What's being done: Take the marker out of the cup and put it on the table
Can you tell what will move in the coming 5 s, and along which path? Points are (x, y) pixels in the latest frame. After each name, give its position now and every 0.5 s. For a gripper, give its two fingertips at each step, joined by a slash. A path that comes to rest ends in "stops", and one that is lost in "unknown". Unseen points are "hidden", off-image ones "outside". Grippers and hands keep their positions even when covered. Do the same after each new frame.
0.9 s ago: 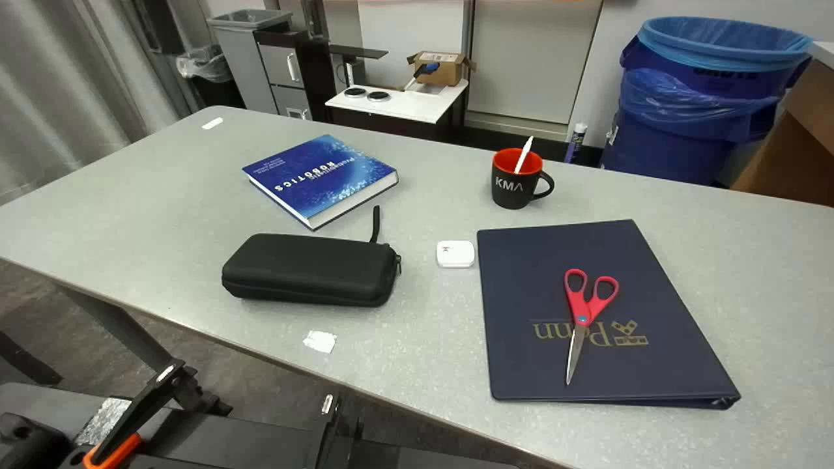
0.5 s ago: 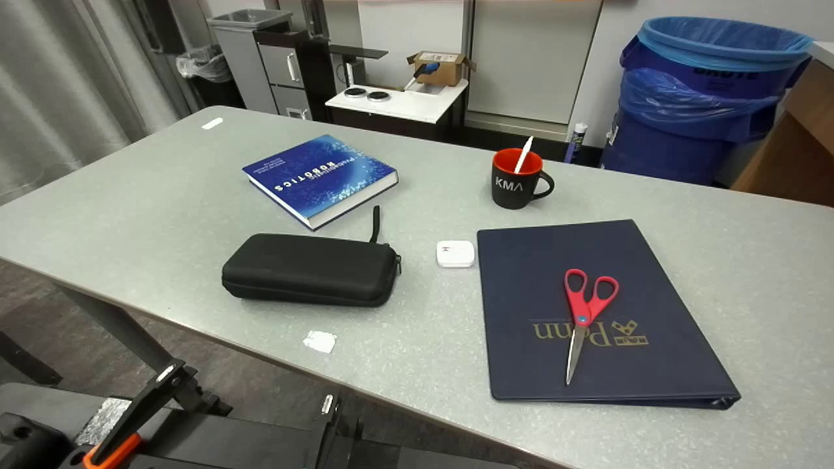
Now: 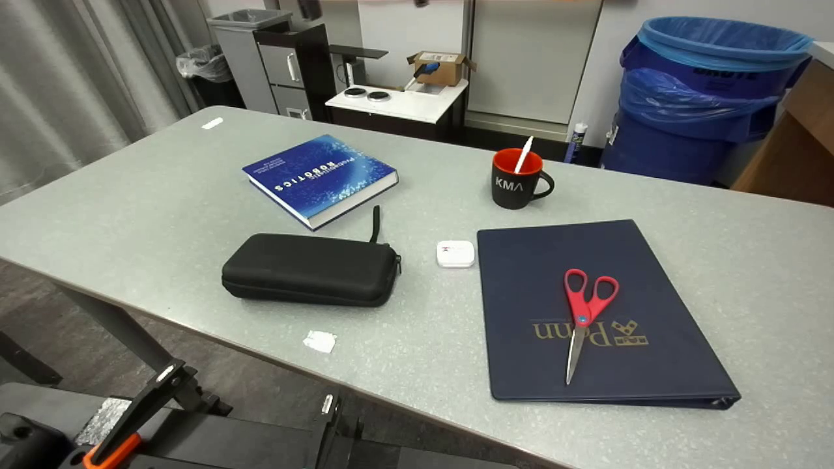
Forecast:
white marker: (519, 167) (519, 167) (519, 167) (519, 167) (519, 167) (519, 167) (519, 167) (519, 167) (521, 166) (514, 162) (487, 157)
robot gripper: (314, 17)/(421, 5) (364, 20)/(459, 11) (414, 29)/(495, 24) (461, 83)/(524, 84) (496, 124)/(545, 130) (499, 129)/(546, 136) (501, 137)/(545, 143) (506, 144)/(541, 150) (520, 144)/(536, 149) (521, 140)/(528, 142) (494, 133)/(502, 136)

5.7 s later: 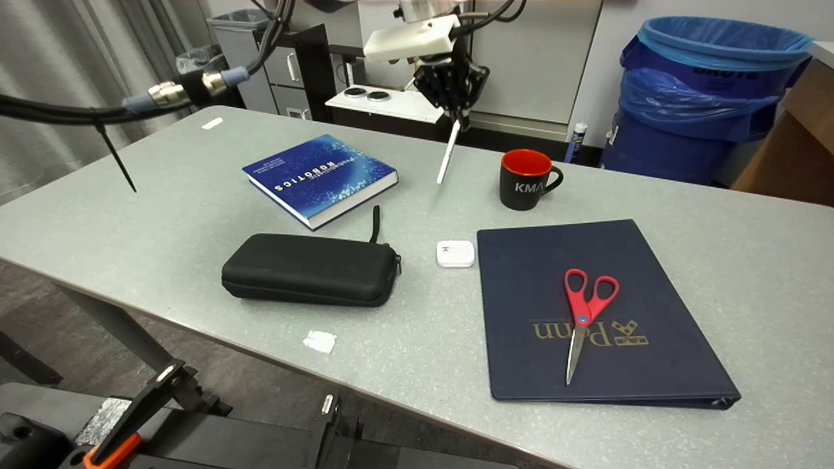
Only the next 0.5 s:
white marker: (448, 149) (450, 180)
robot gripper: (455, 124)/(464, 126) (450, 154)/(462, 154)

